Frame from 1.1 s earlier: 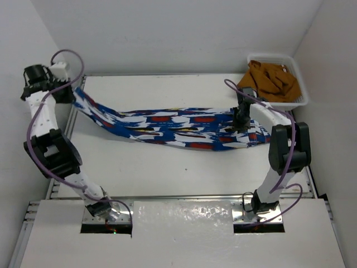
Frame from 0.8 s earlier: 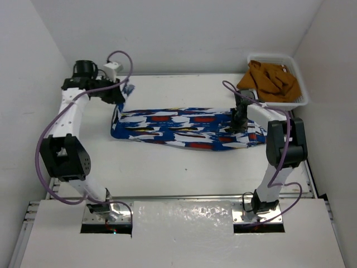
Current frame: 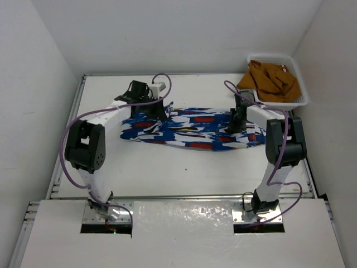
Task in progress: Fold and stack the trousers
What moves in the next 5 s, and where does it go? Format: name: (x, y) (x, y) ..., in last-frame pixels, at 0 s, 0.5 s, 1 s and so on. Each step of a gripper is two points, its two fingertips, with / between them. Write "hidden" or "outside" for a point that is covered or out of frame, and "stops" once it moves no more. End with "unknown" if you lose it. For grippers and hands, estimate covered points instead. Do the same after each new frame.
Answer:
blue patterned trousers: (192, 128) (192, 128) (193, 128) (195, 128) (167, 123) (154, 121) (162, 123) (163, 125) stops
robot's left gripper: (166, 118)/(167, 119) (168, 111)/(178, 118) (117, 124)/(129, 124) (128, 132)/(131, 132) (102, 106)/(102, 106) (142, 103)/(142, 103) (168, 106)/(168, 106) (179, 121)/(185, 124) (157, 97)/(166, 102) (130, 120)/(141, 121) (127, 126)/(138, 126)
robot's right gripper: (229, 131)/(232, 132) (227, 127)/(230, 128) (227, 124)/(232, 125) (236, 130)/(242, 131) (245, 132)/(251, 133) (227, 135)/(233, 137) (200, 131)/(205, 133) (200, 129)/(204, 131) (227, 106)/(233, 108) (197, 127)/(198, 127) (199, 118)/(204, 119)

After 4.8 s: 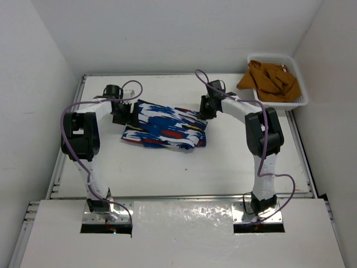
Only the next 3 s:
blue patterned trousers: (165, 126) (165, 127) (167, 114) (173, 92) stops
robot's left gripper: (126, 124)/(138, 125) (131, 128)/(136, 129) (136, 118)/(138, 117) (138, 92)/(145, 92) (125, 84)/(135, 83) (103, 111)/(115, 111) (99, 143)/(112, 143)
robot's right gripper: (199, 117)/(202, 118) (201, 130)/(209, 131) (202, 112)/(202, 112) (205, 86)/(207, 87) (212, 73)/(226, 79) (231, 141)/(249, 144) (237, 150)/(256, 153)

